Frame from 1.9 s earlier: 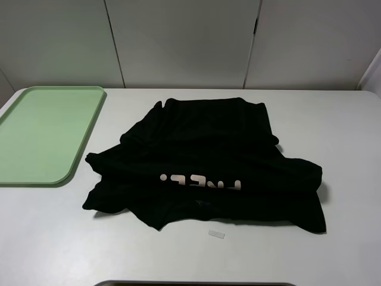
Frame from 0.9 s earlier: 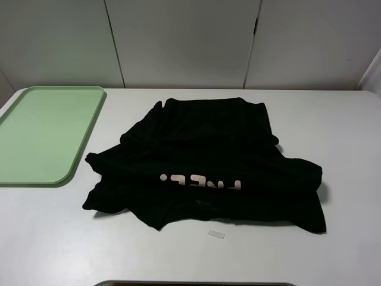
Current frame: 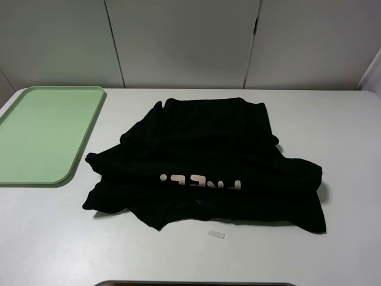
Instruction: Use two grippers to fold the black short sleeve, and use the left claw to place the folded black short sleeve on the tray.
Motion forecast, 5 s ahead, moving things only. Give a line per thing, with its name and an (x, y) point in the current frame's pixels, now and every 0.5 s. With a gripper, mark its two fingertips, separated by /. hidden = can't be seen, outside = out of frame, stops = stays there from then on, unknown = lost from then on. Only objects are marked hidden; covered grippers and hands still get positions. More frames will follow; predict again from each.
left gripper: outside outside outside outside outside (88, 182)/(95, 158) (94, 184)/(104, 159) (106, 182)/(114, 161) (107, 182)/(117, 163) stops
right gripper: outside outside outside outside outside (299, 166)/(280, 147) (296, 166)/(278, 150) (286, 173)/(271, 161) (278, 183)/(265, 172) (272, 193)/(260, 182) (273, 200)/(260, 189)

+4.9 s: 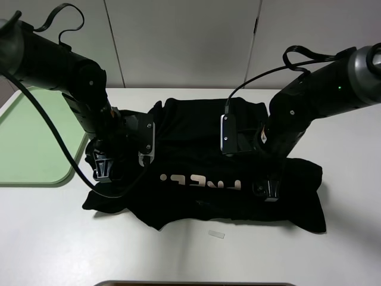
black short-sleeve shirt: (206, 167) (207, 167) (207, 167) (207, 167) (208, 167) (208, 167) (208, 167) (208, 167) (205, 169) (202, 167) (201, 149)
left gripper: (108, 181)/(117, 163) (108, 181)/(118, 163) (108, 181)/(118, 163) (108, 181)/(118, 163) (108, 181)/(118, 163) (111, 183)/(118, 167) (112, 187)/(118, 175) (117, 186)/(120, 179) (111, 192)/(115, 187) (103, 174)/(108, 170) (91, 148)/(96, 144)
right gripper: (271, 200)/(258, 189) (282, 199)/(269, 188) (291, 198)/(279, 187) (293, 200)/(285, 192) (296, 201)/(292, 197) (296, 201)/(292, 198) (296, 201)/(292, 198) (296, 201)/(292, 198) (291, 199)/(287, 195) (292, 174)/(288, 171) (305, 149)/(300, 146)

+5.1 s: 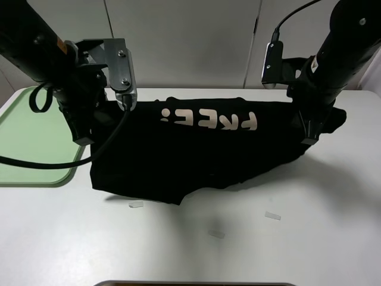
black short-sleeve shirt: (201, 143) (207, 109) (213, 74) (216, 61) (218, 62) (212, 73) (207, 82) (202, 94) (194, 111) (195, 122) (200, 116)
left gripper: (88, 142)/(93, 138) (76, 91)/(81, 87) (65, 40)/(70, 36) outside outside outside outside outside outside outside (63, 85)/(68, 80)
right gripper: (309, 144)/(304, 140) outside outside outside outside outside outside outside outside outside (355, 111)/(349, 106)

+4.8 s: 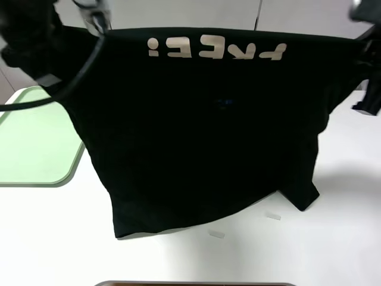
black short-sleeve shirt: (196, 116) (209, 116) (222, 118) (230, 124) (236, 130) (242, 140) (245, 150) (248, 156) (248, 161) stops
left gripper: (51, 82)/(56, 78) (89, 89)/(93, 85) (124, 98)/(128, 95) (135, 106)/(139, 102) (143, 112)/(147, 108) (148, 127)/(152, 124) (145, 141)/(150, 137) (134, 149)/(141, 142) (127, 151)/(138, 134) (142, 137)/(152, 121) (143, 136)/(153, 120)
right gripper: (361, 113)/(354, 108) (343, 107)/(337, 103) (326, 101)/(320, 97) (325, 107)/(320, 103) (329, 116)/(325, 112) (336, 127)/(332, 123) (341, 142)/(337, 137) (349, 147)/(346, 136) (355, 147)/(352, 122) (339, 130)/(336, 120) outside

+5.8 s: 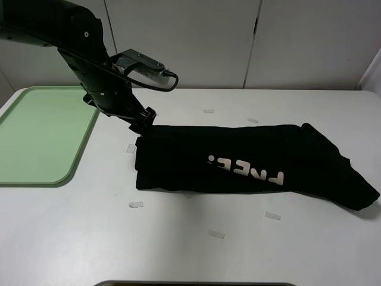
left gripper: (143, 136)/(154, 120) (144, 136)/(154, 120) (144, 136)/(154, 120) (145, 136)/(155, 120) (162, 141)/(174, 125) (184, 155)/(198, 139) (189, 174)/(203, 161) (190, 198)/(200, 189) (191, 213)/(200, 207) (202, 185)/(210, 169) (186, 150)/(194, 132)

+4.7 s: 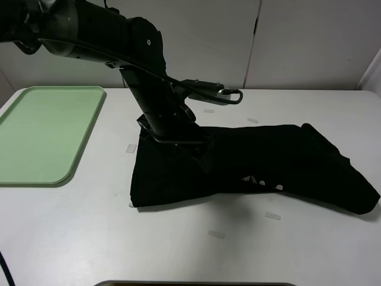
left gripper: (206, 173)/(214, 152) (170, 133)/(179, 117) (134, 93)/(143, 82) outside outside outside outside outside outside outside outside

